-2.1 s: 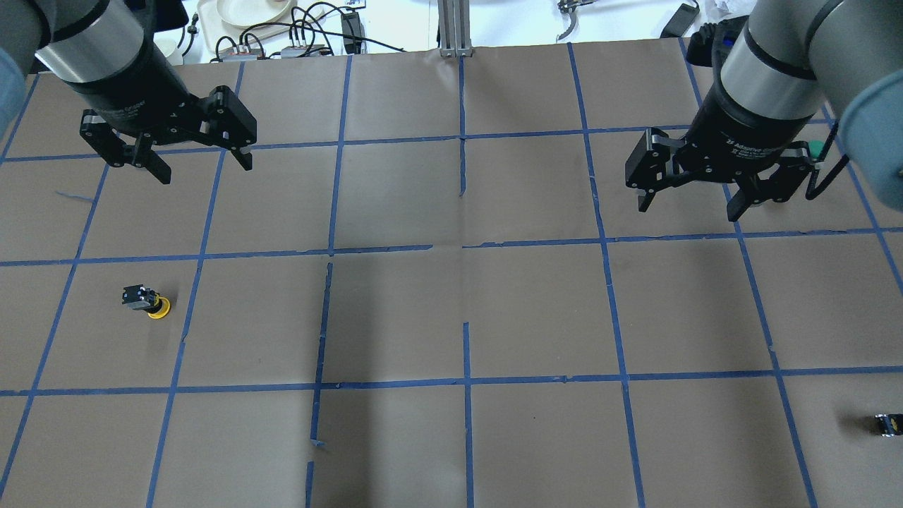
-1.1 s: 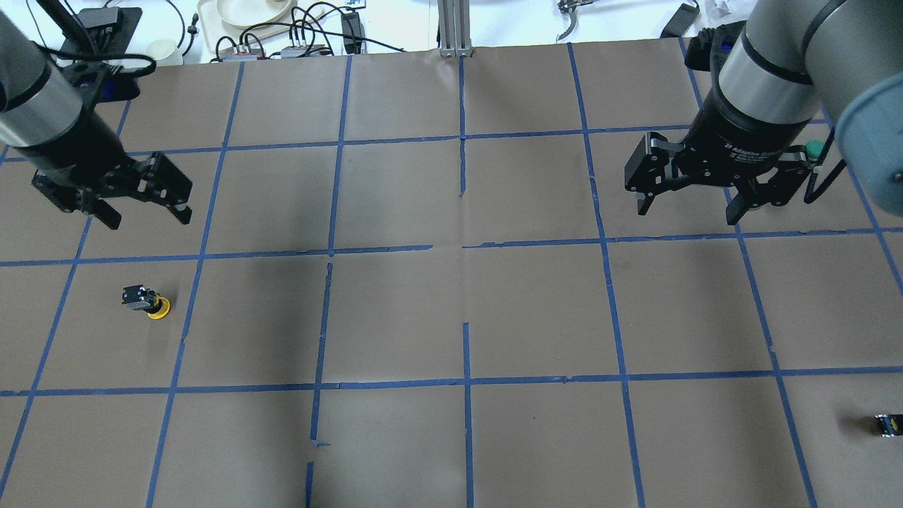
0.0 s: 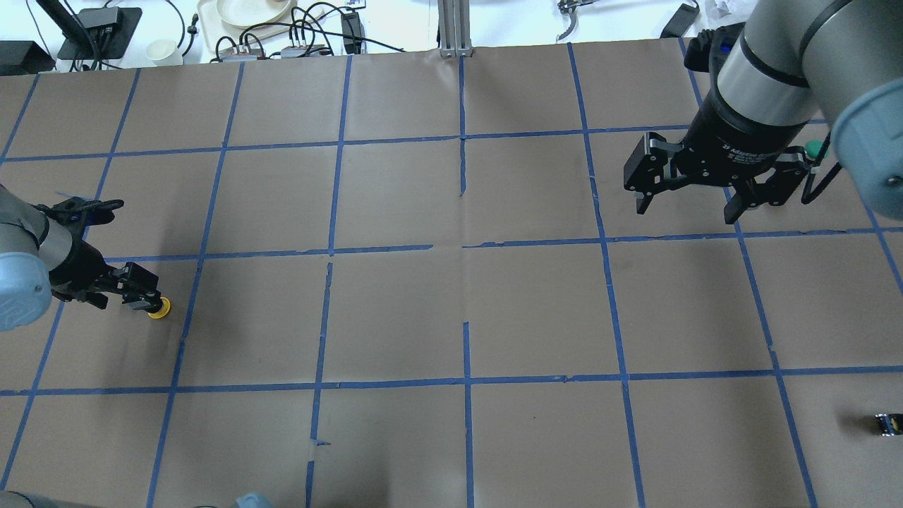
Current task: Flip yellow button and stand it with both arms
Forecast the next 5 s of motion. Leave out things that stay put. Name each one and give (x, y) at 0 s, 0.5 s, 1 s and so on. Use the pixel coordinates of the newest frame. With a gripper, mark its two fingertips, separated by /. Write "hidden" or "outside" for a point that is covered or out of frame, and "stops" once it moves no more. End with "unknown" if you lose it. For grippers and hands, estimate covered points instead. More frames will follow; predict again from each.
yellow push button: (147, 302) (143, 301) (142, 291) (216, 242) (344, 203) (438, 157) (456, 148) (466, 152) stops
robot's left gripper: (111, 304)/(158, 299) (126, 302)/(150, 300) (127, 280)/(148, 278) (197, 243)/(212, 237) (335, 210)/(343, 200) (434, 171)/(434, 155) (460, 163)/(457, 145) stops
robot's right gripper: (643, 204)/(724, 214) (641, 202)/(721, 212) (647, 197)/(727, 210) (662, 189)/(741, 210) (626, 174)/(695, 206) (562, 128)/(607, 188) (531, 86)/(560, 162) (502, 98)/(528, 175) (485, 125)/(512, 201) (471, 123)/(497, 199) (479, 130)/(505, 201)

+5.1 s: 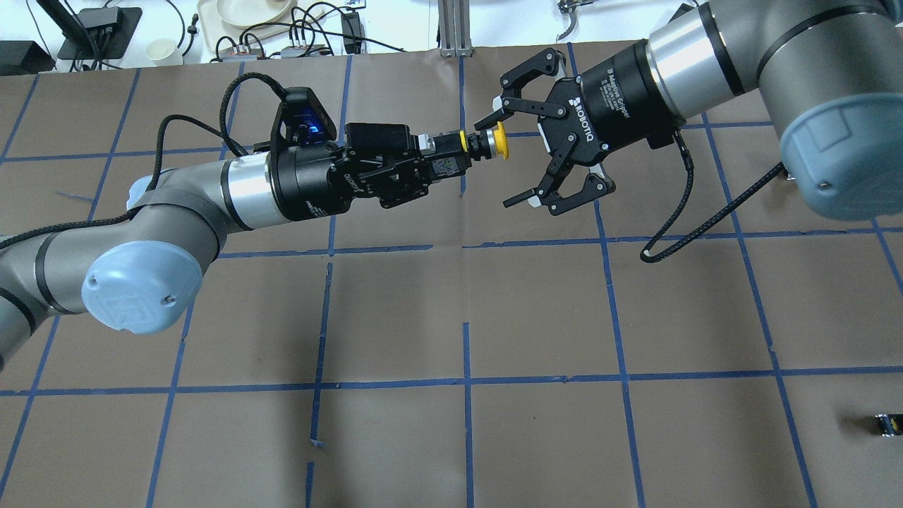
yellow push button: (468, 150) (468, 148) (468, 154) (470, 155) (474, 152) (530, 127) (614, 139) (681, 179) (765, 211) (814, 224) (831, 235)
robot's left gripper: (466, 163)/(463, 145) (466, 162)/(462, 144) (466, 162)/(463, 144) (466, 163)/(463, 145) (457, 173)/(447, 131) (442, 160)/(445, 112) (407, 181)/(433, 141) (321, 183)/(371, 162) (241, 167)/(305, 159) (197, 164)/(269, 159) (178, 165)/(253, 163)
robot's right gripper: (479, 130)/(505, 201) (478, 128)/(505, 200) (473, 137)/(491, 188) (474, 140)/(488, 180) (477, 139)/(489, 174) (534, 106)/(545, 141) (627, 130)/(646, 156) (692, 180)/(718, 186) (760, 199)/(778, 190) (823, 226)/(832, 210) (832, 243)/(841, 224)

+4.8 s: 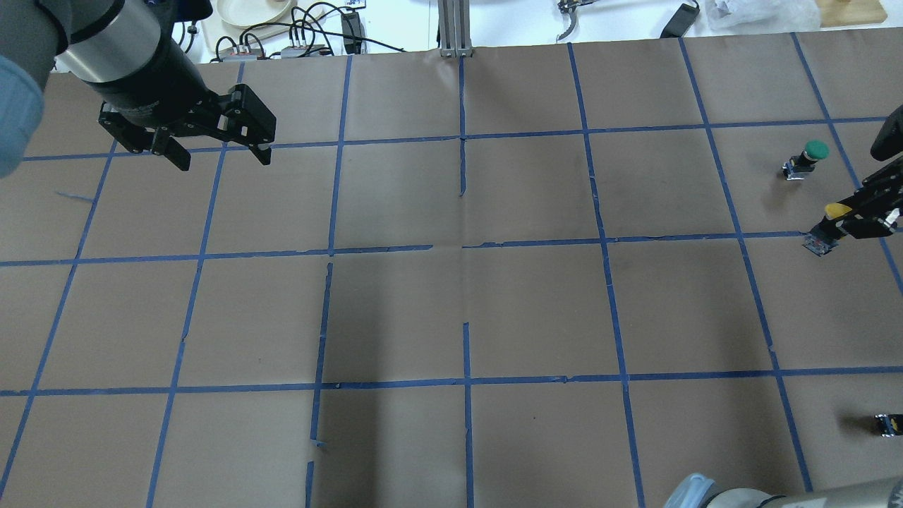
yellow push button: (828, 229) (834, 244) (837, 255) (834, 257) (835, 260) (830, 267) stops
robot's right gripper: (830, 236)/(839, 218) (837, 250)/(846, 230) (835, 260)/(842, 239) (833, 262)/(839, 241) (835, 266)/(842, 238) (843, 274)/(861, 227) (865, 242)/(902, 208) (843, 200)/outside (752, 161)/(825, 174) (660, 193)/(741, 207) (653, 229)/(736, 243)

